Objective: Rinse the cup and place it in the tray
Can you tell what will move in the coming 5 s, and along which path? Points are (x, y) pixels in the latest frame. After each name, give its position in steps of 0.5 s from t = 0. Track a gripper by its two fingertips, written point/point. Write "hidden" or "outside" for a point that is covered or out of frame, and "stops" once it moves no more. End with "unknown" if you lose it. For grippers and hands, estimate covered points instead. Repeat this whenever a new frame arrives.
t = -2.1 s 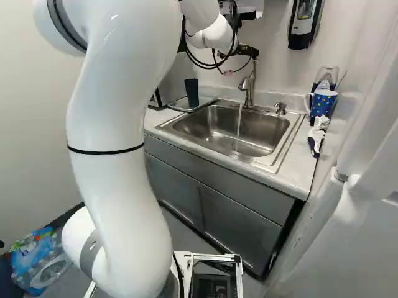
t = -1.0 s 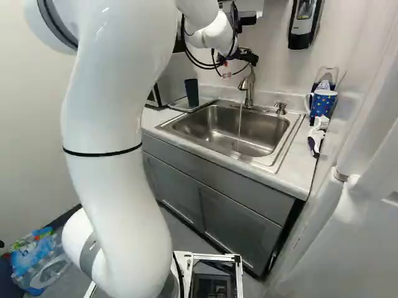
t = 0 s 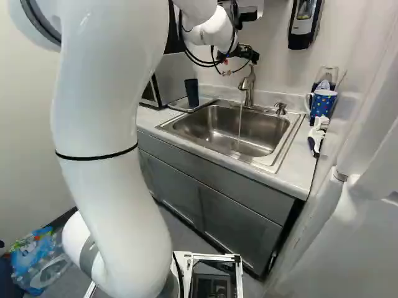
black robot gripper: (226, 64)/(254, 64) (226, 61)/(255, 61) (224, 61)/(254, 61) (220, 64)/(251, 64) (214, 69)/(245, 70) (208, 73)/(240, 75) (204, 78)/(235, 80) (202, 81)/(234, 84) (202, 82)/(234, 86) (202, 78)/(234, 81) (203, 66)/(235, 70)

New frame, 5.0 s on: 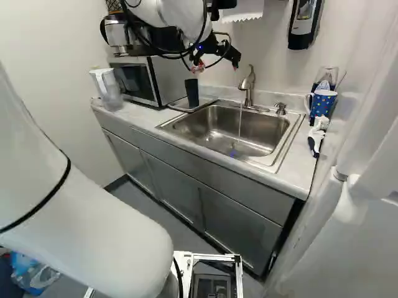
black robot gripper: (203, 66)/(235, 70) (207, 64)/(238, 67) (211, 62)/(242, 64) (214, 60)/(245, 62) (217, 59)/(247, 59) (220, 57)/(250, 57) (222, 57)/(251, 57) (223, 58)/(251, 59) (224, 60)/(251, 61) (224, 62)/(251, 63) (224, 64)/(251, 65)

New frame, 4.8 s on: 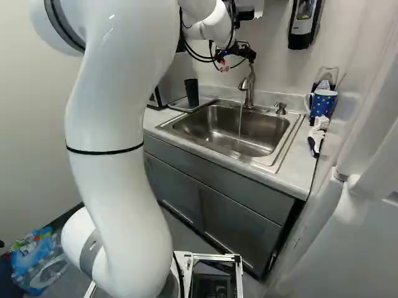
black robot gripper: (224, 64)/(251, 64) (224, 65)/(250, 65) (224, 66)/(250, 67) (222, 64)/(249, 65) (218, 62)/(245, 63) (210, 66)/(238, 67) (204, 74)/(233, 76) (197, 81)/(227, 84) (194, 90)/(224, 93) (195, 95)/(225, 100) (197, 96)/(227, 102)

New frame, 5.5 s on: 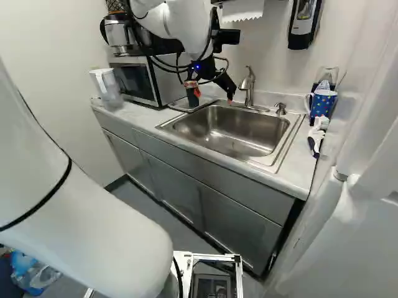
metal faucet handle: (251, 71) (251, 71) (251, 71) (253, 70) (255, 69) (256, 68) (258, 67) stops

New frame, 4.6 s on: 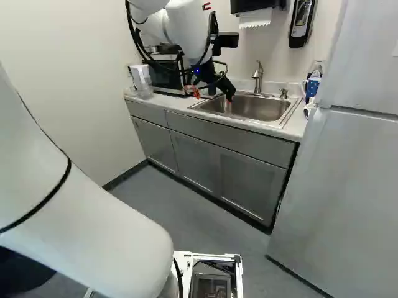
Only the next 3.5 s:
black robot gripper: (198, 98)/(229, 104) (197, 103)/(227, 108) (193, 110)/(223, 114) (188, 117)/(218, 121) (181, 126)/(211, 129) (176, 133)/(206, 136) (172, 138)/(202, 141) (169, 141)/(199, 144)

